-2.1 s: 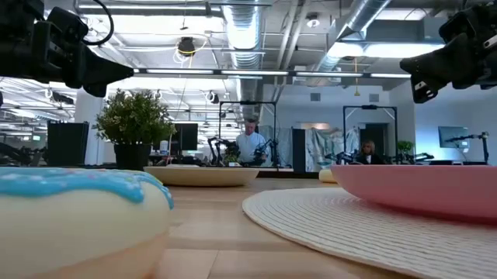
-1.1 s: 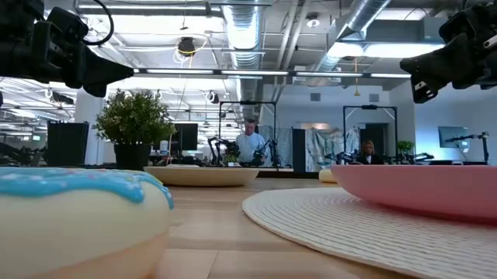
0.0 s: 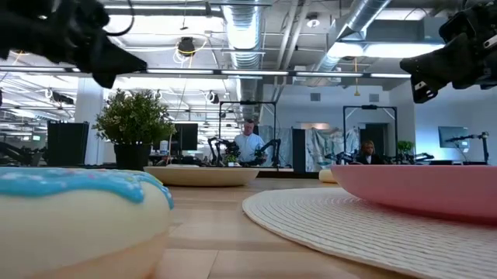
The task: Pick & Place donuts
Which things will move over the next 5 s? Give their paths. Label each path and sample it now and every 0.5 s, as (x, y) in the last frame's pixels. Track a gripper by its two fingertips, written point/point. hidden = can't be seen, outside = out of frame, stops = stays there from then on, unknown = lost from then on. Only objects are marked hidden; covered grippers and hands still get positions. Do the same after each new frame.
small beige donut: hidden hidden hidden hidden (92, 167) hidden hidden hidden hidden hidden (186, 112)
robot's left gripper: (149, 67)/(149, 67) (137, 94)/(137, 94) (100, 119)/(97, 116) (97, 147)/(66, 144) (97, 176)/(64, 181) (89, 177)/(63, 181) (87, 177)/(62, 181) (80, 181)/(54, 185) (73, 181)/(54, 184) (87, 145)/(77, 145) (201, 116)/(202, 113)

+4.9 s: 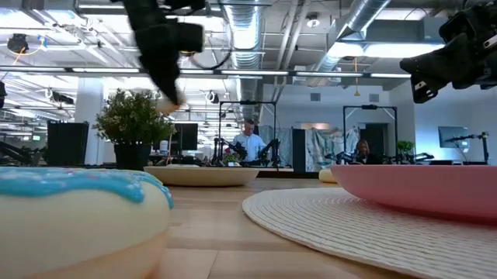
small beige donut: (170, 103) (231, 146) (234, 158) hidden hidden hidden hidden hidden hidden hidden hidden
robot's left gripper: (185, 110)/(185, 106) (238, 150)/(242, 149) (240, 161)/(244, 161) (238, 172)/(242, 173) (236, 174)/(242, 175) (238, 161)/(242, 162) (267, 113)/(271, 109) (320, 78)/(320, 78) (341, 43)/(341, 43) (249, 45)/(249, 45) (157, 16)/(157, 16)
robot's right gripper: (400, 68)/(400, 68) (400, 68)/(400, 68) (400, 68)/(400, 68) (400, 68)/(400, 68) (399, 68)/(399, 68) (399, 68)/(399, 68) (399, 68)/(399, 68) (399, 68)/(399, 68) (399, 68)/(399, 68) (377, 51)/(377, 51) (374, 99)/(375, 99)

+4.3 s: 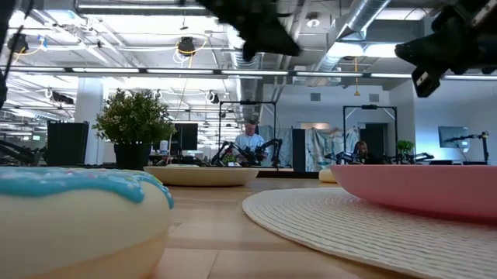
pale green donut with chocolate drizzle: hidden hidden hidden hidden hidden hidden hidden hidden (435, 150) (368, 156) (351, 175)
robot's left gripper: (298, 51)/(298, 51) (183, 26)/(183, 26) (138, 23)/(138, 23) (136, 23)/(136, 23) stops
robot's right gripper: (393, 54)/(393, 54) (354, 77)/(354, 77) (411, 117)/(418, 117) (459, 121)/(461, 120) (477, 160)/(480, 160) (479, 173)/(482, 172) (492, 192)/(495, 189) (489, 188)/(492, 187) (421, 110)/(430, 125) (402, 101)/(412, 114) (360, 102)/(379, 116)

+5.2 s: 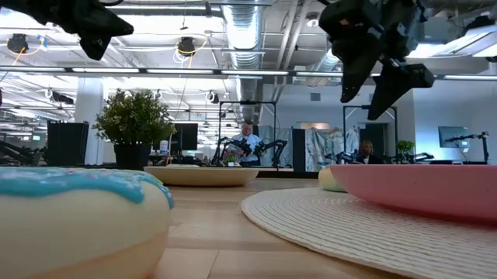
pale green donut with chocolate drizzle: (349, 180) (349, 180) (349, 180) (349, 174) (354, 177) (351, 168) (392, 119) (468, 51) (470, 81) (472, 131) (480, 153)
robot's right gripper: (347, 104)/(370, 119) (341, 142)/(362, 151) (330, 171)/(349, 170) (320, 169)/(329, 169) (328, 169)/(334, 169) (340, 175)/(342, 175) (340, 44)/(340, 44) (465, 0)/(465, 1) (472, 51)/(472, 51) (470, 118)/(470, 118) outside

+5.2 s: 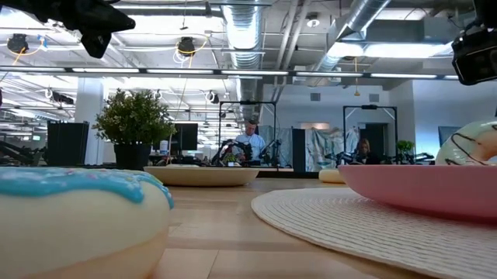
pale green donut with chocolate drizzle: (481, 155) (483, 178) stops
robot's left gripper: (136, 25)/(136, 25) (136, 25)/(136, 25) (136, 25)/(136, 25) (142, 32)/(137, 18) (151, 44)/(149, 24) (150, 86)/(169, 75) (113, 101)/(141, 93) outside/(6, 84) outside outside outside
robot's right gripper: outside outside (387, 62)/(391, 73) (322, 53)/(327, 63) (315, 96)/(331, 112) (393, 117)/(401, 122) (406, 118)/(413, 124) stops

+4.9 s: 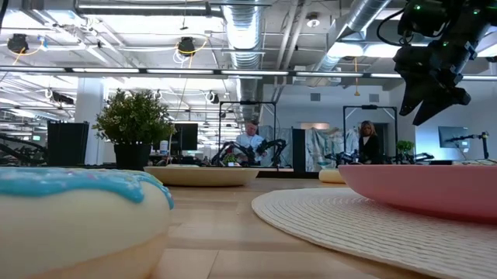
pale green donut with chocolate drizzle: (483, 178) (483, 178) (483, 178) (483, 178) (483, 178) (481, 178) (472, 178) (472, 178) (470, 178) (461, 178) (461, 178)
blue frosted donut with sprinkles: hidden hidden (110, 47) (327, 65) (375, 114) (408, 150) (395, 153) (390, 152) (373, 146) (372, 155) (382, 163)
pink plate: (464, 189) (464, 189) (464, 189) (464, 189) (464, 189) (462, 189) (454, 190) (453, 190) (451, 190) (443, 190) (443, 190)
robot's left gripper: outside outside (142, 50)/(159, 35) (354, 65)/(372, 52) (399, 117)/(424, 104) (413, 151)/(441, 141) (406, 154)/(440, 141) (404, 153)/(437, 139) (382, 151)/(409, 141) (381, 151)/(410, 141) (373, 155)/(417, 139)

